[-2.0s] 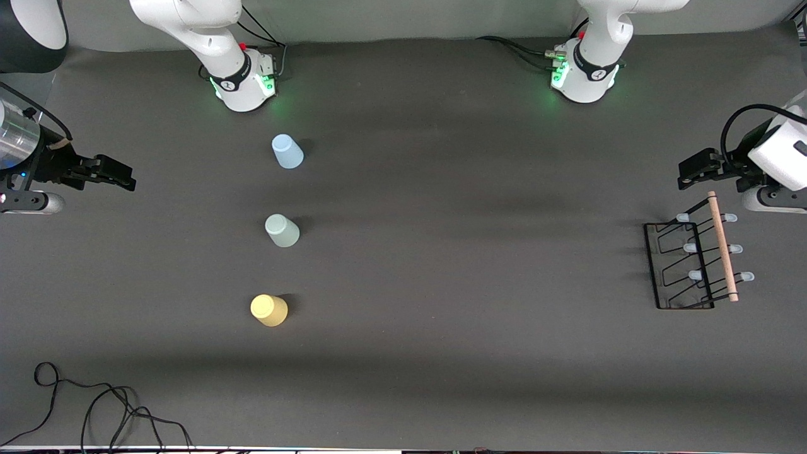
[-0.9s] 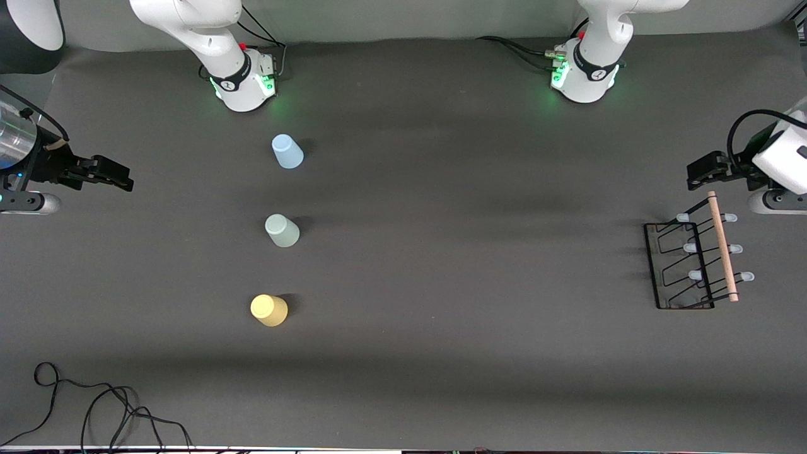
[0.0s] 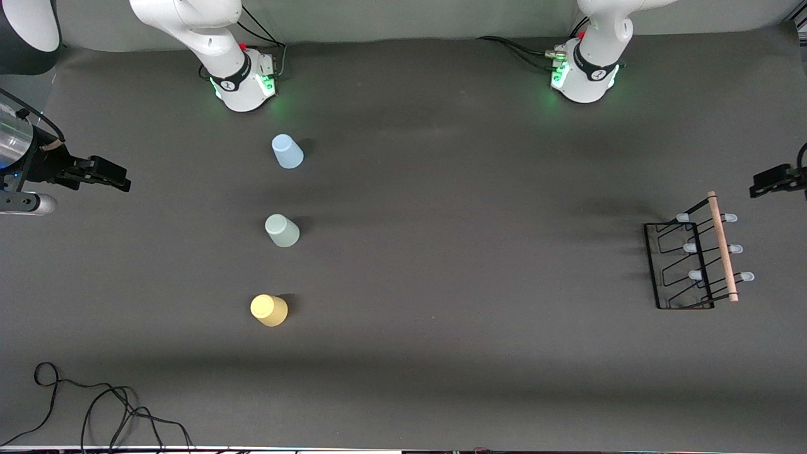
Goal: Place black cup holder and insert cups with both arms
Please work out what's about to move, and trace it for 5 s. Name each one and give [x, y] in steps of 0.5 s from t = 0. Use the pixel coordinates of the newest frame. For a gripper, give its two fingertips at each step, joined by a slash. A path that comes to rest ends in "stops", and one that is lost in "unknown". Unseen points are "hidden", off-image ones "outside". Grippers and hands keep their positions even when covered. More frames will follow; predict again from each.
black wire cup holder with wooden handle: [695, 256] [695, 256] [695, 256] [697, 256] [712, 253] [732, 250] [692, 245] [595, 237] [464, 225] [370, 217] [372, 221]
robot's left gripper: [755, 193]/[806, 195] [726, 217]/[771, 220] [711, 231]/[753, 234] [713, 235]/[735, 236] [720, 238]/[727, 238] [760, 226]/[768, 226] [761, 210]/[770, 211] [611, 213]/[619, 214] [441, 191]/[448, 191] [365, 187]/[372, 187] [363, 198]/[369, 198]

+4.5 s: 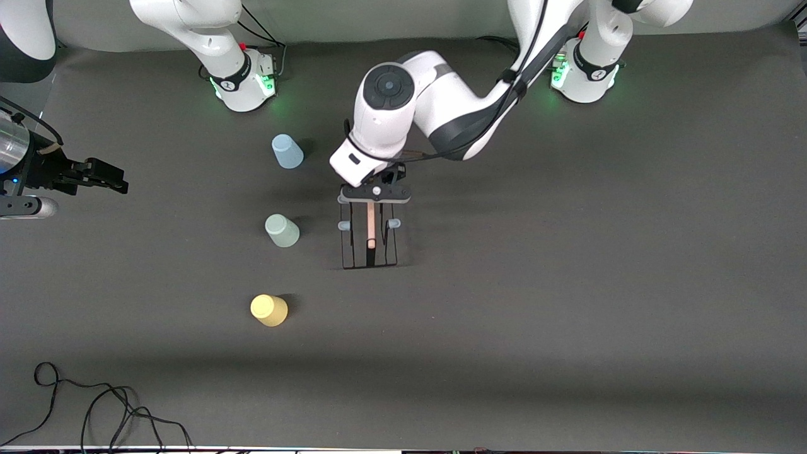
pale green cup: [282, 231] [282, 231] [282, 231] [282, 231] [282, 231] [282, 231] [282, 231] [277, 223] [310, 199] [335, 195] [345, 200]
robot's left gripper: [366, 184]/[372, 185] [363, 197]/[369, 198] [364, 202]/[370, 202] [358, 209]/[377, 209] [395, 214]/[438, 208] [541, 200]/[591, 200] [611, 172]/[661, 173] [682, 161]/[735, 162] [684, 165]/[738, 166] stops
robot's right gripper: [78, 190]/[125, 189] [78, 190]/[125, 189] [104, 189]/[150, 190] [159, 200]/[200, 202] [227, 222]/[262, 224] [250, 227]/[281, 230] [266, 230]/[293, 232] [264, 224]/[287, 225] [290, 187]/[316, 193] [329, 191]/[353, 197] [323, 190]/[355, 200]

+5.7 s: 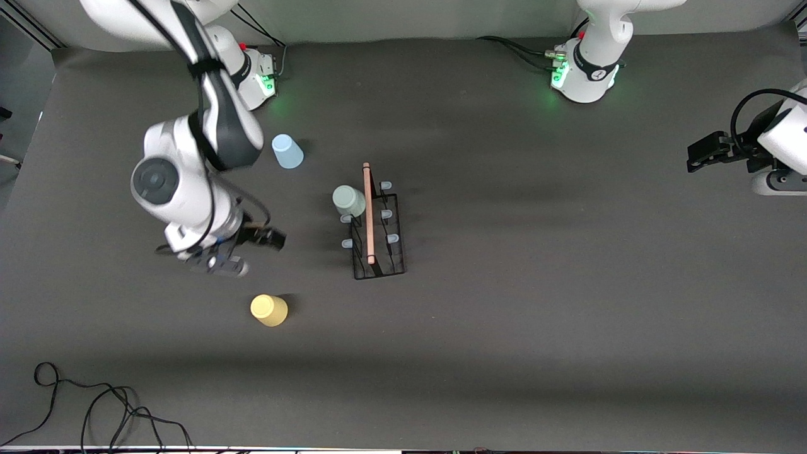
yellow cup: [269, 310] [269, 310] [268, 311] [265, 309] [294, 272] [328, 252] [346, 250] [352, 250] stops
robot's right gripper: [244, 238]/[280, 243] [234, 293]/[266, 299] [246, 307]/[278, 313] [252, 311]/[275, 315] [265, 270]/[289, 277] [329, 239]/[353, 248] [328, 243]/[354, 252] [281, 244]/[317, 256] [164, 221]/[207, 228] [91, 209]/[137, 218] [92, 205]/[138, 212]

